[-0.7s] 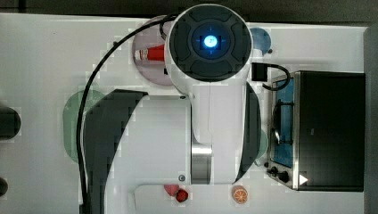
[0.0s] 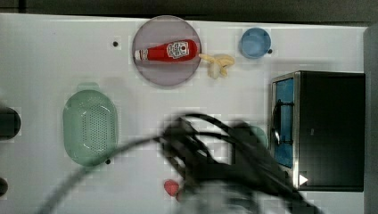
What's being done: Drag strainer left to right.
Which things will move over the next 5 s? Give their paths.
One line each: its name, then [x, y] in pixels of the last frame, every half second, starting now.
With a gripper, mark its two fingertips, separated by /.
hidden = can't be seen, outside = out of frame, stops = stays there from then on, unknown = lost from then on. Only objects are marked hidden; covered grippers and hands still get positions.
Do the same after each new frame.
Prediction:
green oval strainer: [90, 127] [90, 127] [90, 127] [90, 127] [91, 127] [98, 125] [111, 123] [138, 123] [163, 125] [178, 124] [202, 125]
gripper: [221, 176]/[187, 134] [106, 145]/[83, 113] [78, 166]/[72, 138] [78, 139]/[74, 112] [109, 148]/[109, 124] [114, 141]/[114, 118] [127, 134]/[128, 110] [155, 135]/[158, 111] [181, 136]/[183, 112] [194, 136]/[196, 112] [215, 140]/[218, 116]

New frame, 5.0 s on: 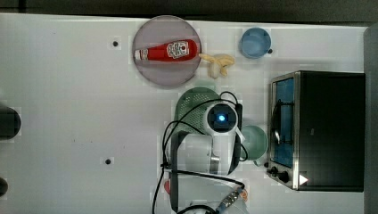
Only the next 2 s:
gripper: [214, 139]/[217, 115] [215, 142]/[215, 119] [211, 134]/[199, 108] [236, 134]/[213, 100] [243, 141]/[216, 104]

